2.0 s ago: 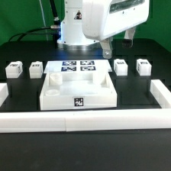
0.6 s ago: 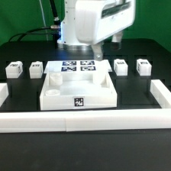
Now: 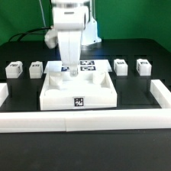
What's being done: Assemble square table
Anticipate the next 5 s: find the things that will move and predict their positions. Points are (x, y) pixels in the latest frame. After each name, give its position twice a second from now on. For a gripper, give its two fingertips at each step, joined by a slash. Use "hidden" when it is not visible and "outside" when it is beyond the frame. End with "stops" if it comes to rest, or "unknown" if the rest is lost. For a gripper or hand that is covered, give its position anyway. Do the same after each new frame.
white square tabletop: (78, 90) (78, 90) (77, 91) (74, 91) (94, 94) (109, 96) (124, 98) stops
gripper: (74, 76)/(75, 67) (77, 85)/(78, 74) (77, 81)/(78, 78) (77, 80)/(77, 79) (93, 82)/(93, 81) (118, 87)/(118, 86) (117, 88)/(117, 87) (118, 92)/(116, 83) (118, 93)/(115, 82) (124, 78)/(125, 69) (140, 63)/(153, 57)

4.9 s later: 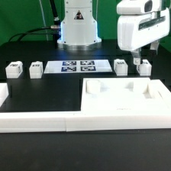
white table leg: (144, 67) (144, 67) (144, 67) (144, 67) (144, 67) (144, 67) (144, 67) (146, 60) (147, 51) (149, 42) (148, 43)
gripper: (140, 64)/(151, 57) (138, 63)/(157, 57) (139, 61)/(161, 58) (135, 61)/(157, 60) (133, 61)/(155, 60) (136, 67)/(157, 67) (141, 67)/(152, 68) (141, 67)/(151, 68) (137, 42)/(147, 41) (141, 41)/(153, 40) (147, 37)/(159, 36)

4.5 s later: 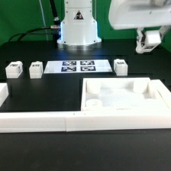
white table leg: (149, 42) (148, 43) (147, 45) (148, 52) (151, 65) (154, 77) (156, 80) (158, 83) (156, 85) (156, 85) (154, 85)
gripper: (141, 41)/(153, 40) (147, 37)/(159, 36) (142, 37)/(156, 35) (140, 39)/(153, 38) (137, 61)/(150, 59) (147, 70)/(160, 68) (150, 74)/(163, 72) (151, 78)/(164, 76) (144, 80)/(169, 74) (144, 80)/outside (147, 78)/outside

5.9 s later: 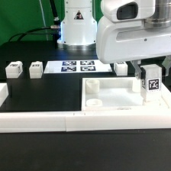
white square tabletop: (124, 97) (125, 97) (127, 98) stops
white table leg: (151, 85) (153, 86) (156, 86) (158, 87) (158, 87) (158, 87) (159, 88) stops
gripper: (144, 78)/(158, 76) (148, 77)/(164, 78) (152, 77)/(166, 81) (154, 78)/(161, 82) (148, 76)/outside (145, 78)/outside (150, 82)/outside (152, 82)/(169, 83) (156, 81)/(166, 85) (159, 80)/outside (151, 81)/outside

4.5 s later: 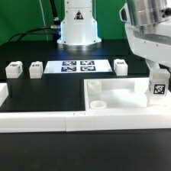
white table leg: (159, 88) (159, 88) (159, 88) (157, 88) (157, 89) (158, 89) (157, 89) (157, 89) (156, 89) (155, 89) (154, 89)
gripper: (159, 80)/outside (151, 81)/outside (144, 84)/outside (151, 83)/(167, 84) (156, 82)/(163, 87) (156, 81)/(169, 88) (144, 84)/outside (140, 88)/outside (149, 86)/(165, 85) (151, 84)/(163, 87) (155, 83)/(162, 88)

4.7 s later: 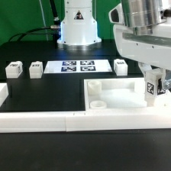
white square tabletop: (127, 98) (125, 98) (124, 98) (122, 98) stops
white table leg: (155, 89) (154, 89) (152, 88) stops
gripper: (153, 84)/(163, 87) (157, 83)/(160, 89) (160, 83)/(158, 89) (163, 79)/(159, 91) (168, 56)/(168, 66) (168, 57)/(168, 67) (162, 54)/(169, 62) (155, 56)/outside (142, 62)/(169, 62) (134, 64)/(161, 62) (124, 68)/(150, 64)

